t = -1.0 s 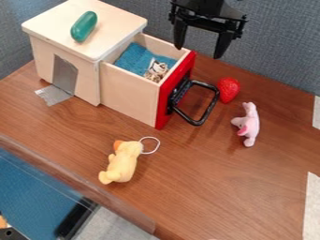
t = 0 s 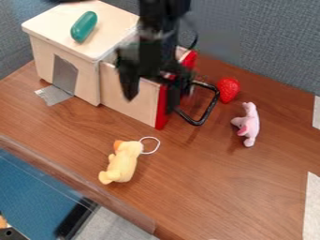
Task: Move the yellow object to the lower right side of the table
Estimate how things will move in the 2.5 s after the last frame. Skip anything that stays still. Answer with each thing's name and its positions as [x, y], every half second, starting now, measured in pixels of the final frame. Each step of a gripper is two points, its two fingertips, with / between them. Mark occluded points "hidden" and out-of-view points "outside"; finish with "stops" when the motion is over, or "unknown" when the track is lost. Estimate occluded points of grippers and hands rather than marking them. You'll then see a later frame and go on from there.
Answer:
yellow plush duck: [122, 162] [122, 162] [122, 162] [139, 162] [156, 161] [170, 161]
black robot gripper: [130, 100]/[169, 113] [116, 132]/[153, 150] [103, 148]/[137, 168] [126, 152]/[150, 167] [148, 155]/[164, 166] [166, 158]/[175, 165]

